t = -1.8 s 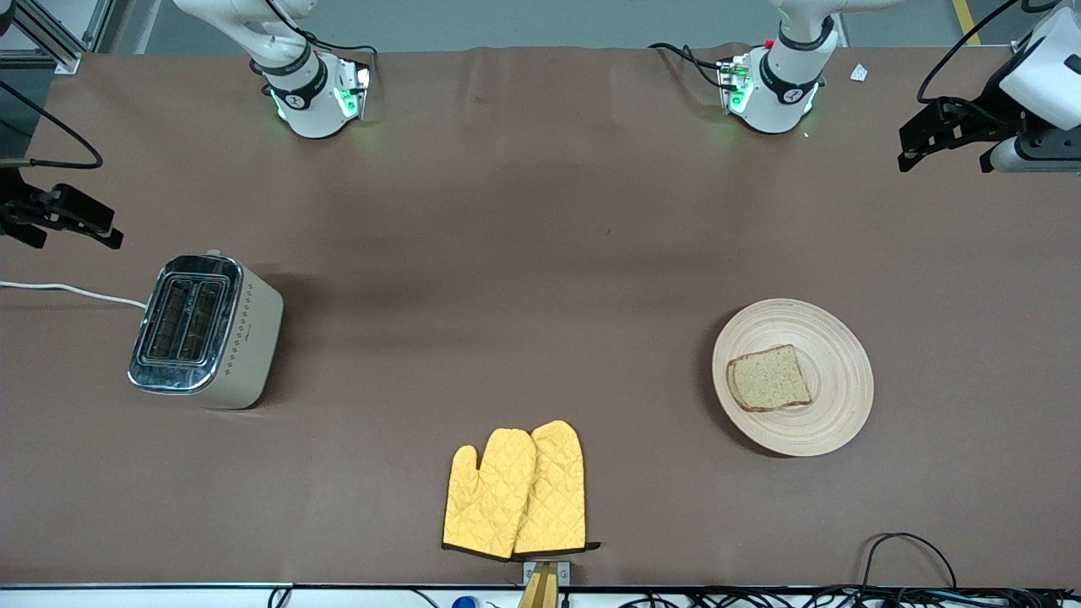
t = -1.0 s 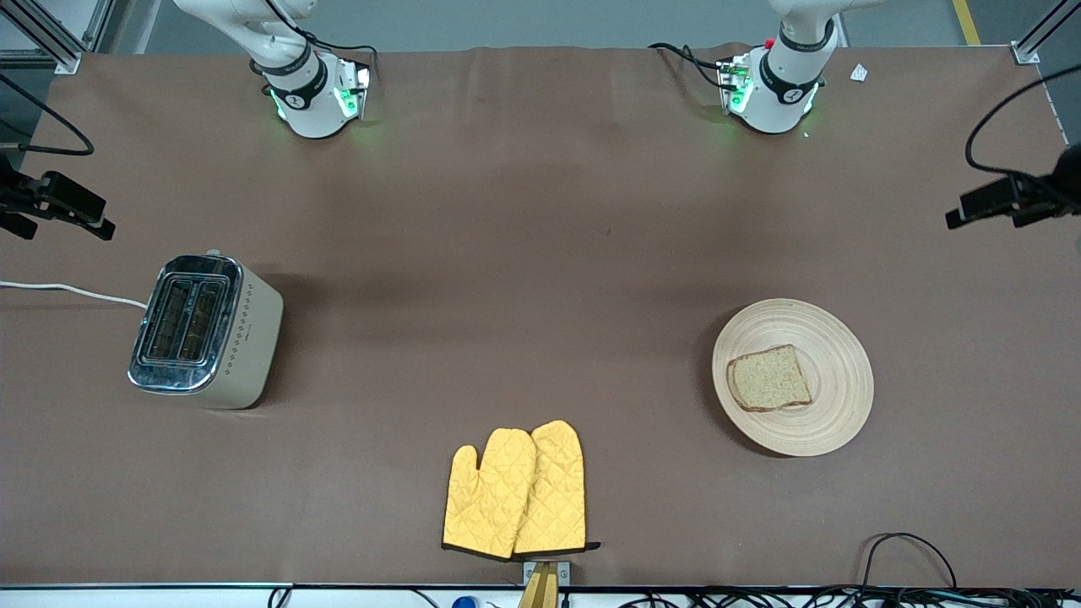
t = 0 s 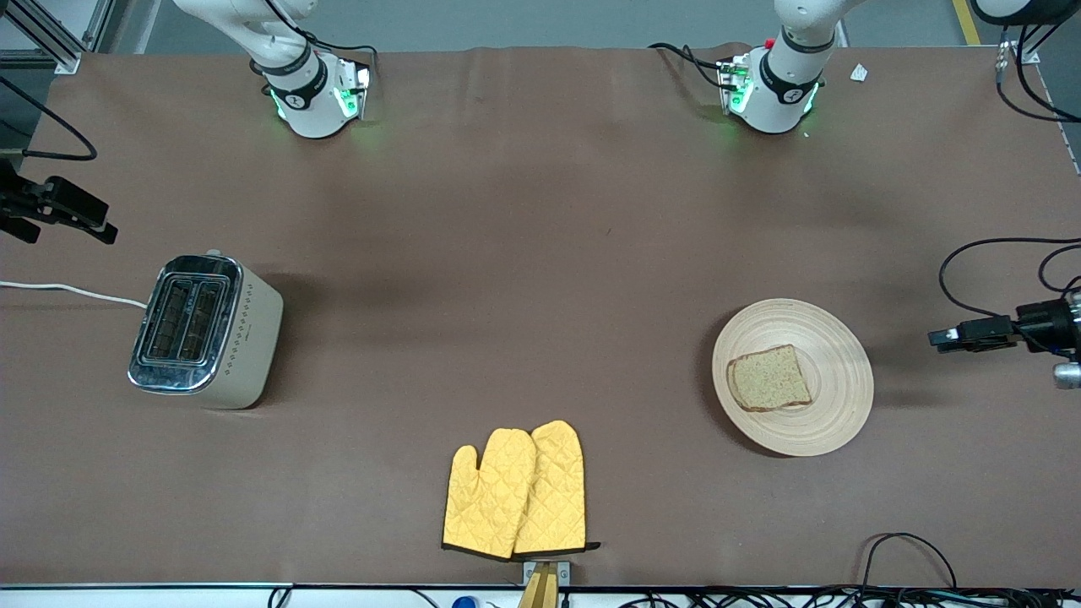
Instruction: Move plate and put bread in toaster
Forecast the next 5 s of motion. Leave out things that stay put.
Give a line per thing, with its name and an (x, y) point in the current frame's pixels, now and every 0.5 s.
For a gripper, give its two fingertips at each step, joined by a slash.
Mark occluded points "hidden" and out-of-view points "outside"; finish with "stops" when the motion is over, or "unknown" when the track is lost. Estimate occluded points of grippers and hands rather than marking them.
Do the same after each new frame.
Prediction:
round wooden plate: (792, 377) (792, 377) (792, 377) (792, 377) (791, 376) (760, 370) (684, 355) (601, 338) (530, 324) stops
slice of bread: (768, 378) (768, 378) (768, 378) (768, 378) (767, 377) (734, 369) (657, 352) (577, 334) (508, 321) stops
robot's left gripper: (933, 340)/(941, 347) (899, 354)/(903, 363) (883, 365)/(887, 374) (871, 367)/(874, 376) (856, 370)/(858, 375) (840, 374)/(841, 375) (751, 369)/(752, 370) (648, 349)/(649, 351) (589, 338)/(591, 340) (585, 340)/(591, 344) (615, 372)/(633, 373)
robot's right gripper: (41, 238)/(113, 239) (87, 261)/(150, 258) (201, 302)/(249, 302) (261, 306)/(307, 313) (300, 333)/(341, 343) (350, 342)/(391, 350) (352, 347)/(392, 356) (352, 346)/(393, 355) (353, 345)/(394, 354) (371, 342)/(412, 350) (418, 326)/(460, 339)

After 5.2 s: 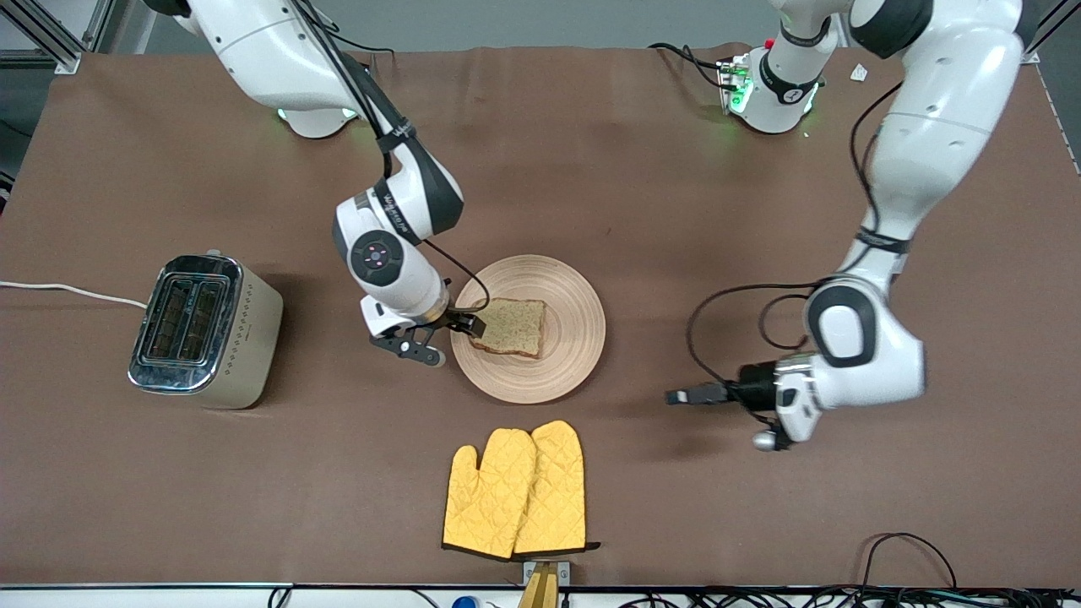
slice of bread: (507, 328) (507, 328) (507, 328) (507, 328) (507, 328) (507, 328) (507, 328) (507, 328) (498, 329) (443, 320) (346, 281)
robot's left gripper: (666, 397)/(687, 395) (823, 395)/(860, 396) (915, 304)/(979, 310) (964, 229)/(1040, 231) (940, 199)/(1014, 202) (943, 198)/(1017, 201) (946, 195)/(1020, 197) stops
robot's right gripper: (431, 318)/(473, 332) (450, 313)/(490, 325) (457, 319)/(484, 327) (458, 320)/(484, 328) (464, 317)/(488, 325) (466, 318)/(486, 325) (468, 320)/(483, 325) (474, 323)/(476, 324) (471, 324)/(472, 324) (424, 293)/(426, 294) (317, 251)/(319, 252)

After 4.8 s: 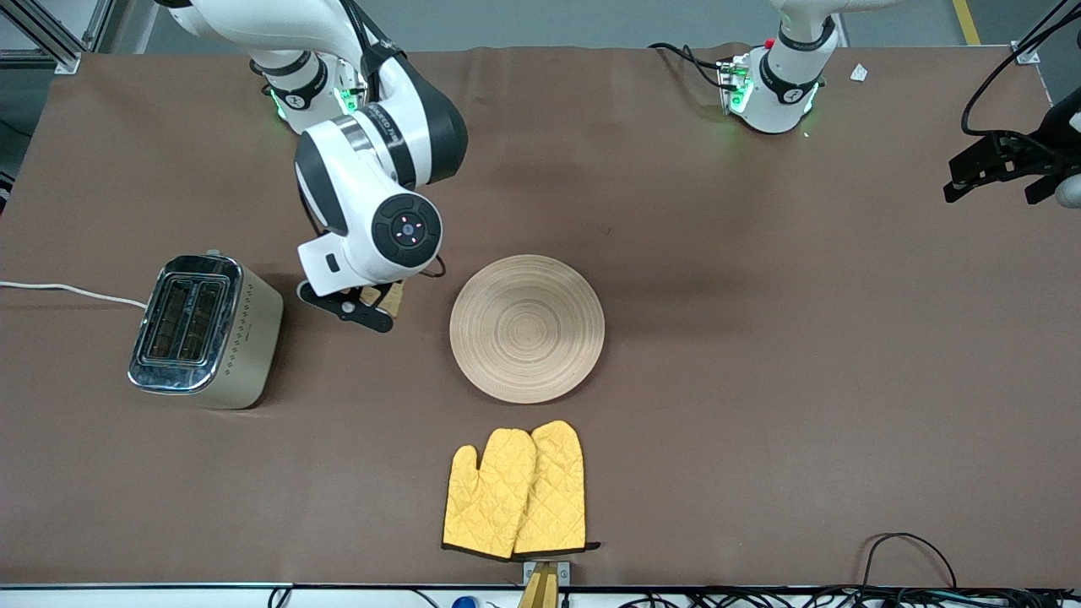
slice of bread: (377, 294) (288, 257) (214, 265) (176, 294) (151, 317) (160, 320) (170, 320) (187, 314) (185, 306) (182, 308) (178, 319)
robot's right gripper: (351, 261)/(353, 262) (276, 236)/(278, 237) (184, 249)/(186, 250) (139, 288)/(141, 288) (123, 311)/(125, 311) (145, 307)/(147, 308) (161, 299)/(163, 299) (187, 280)/(189, 281) (179, 272)/(180, 273) (166, 299)/(168, 300) (160, 311)/(162, 311)

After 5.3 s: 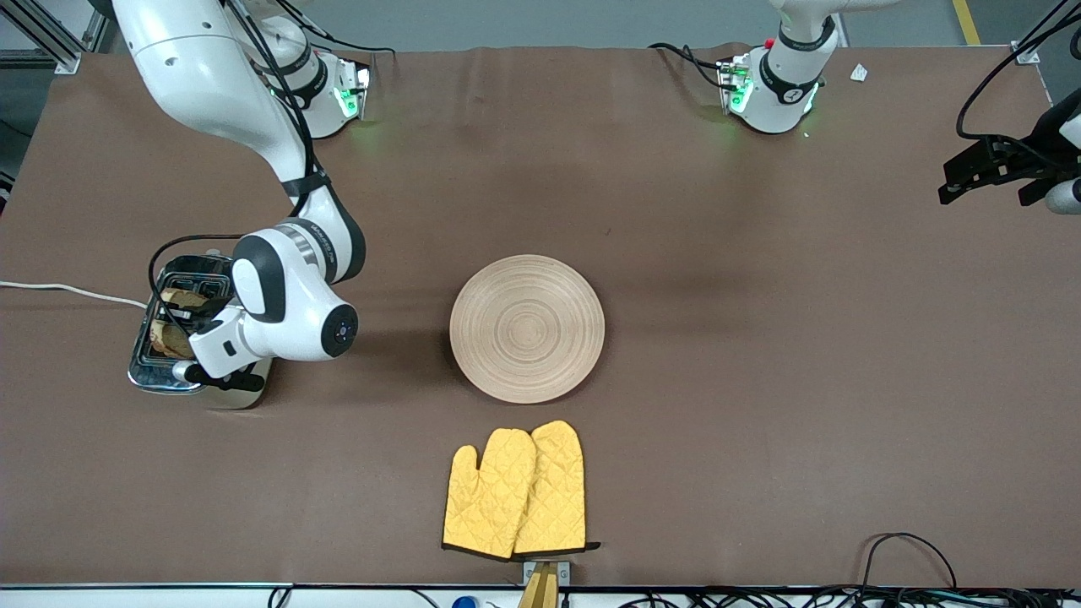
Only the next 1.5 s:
robot's right gripper: (160, 317)/(163, 317) (155, 313)/(203, 328) (138, 314)/(203, 342) (46, 274)/(112, 303)

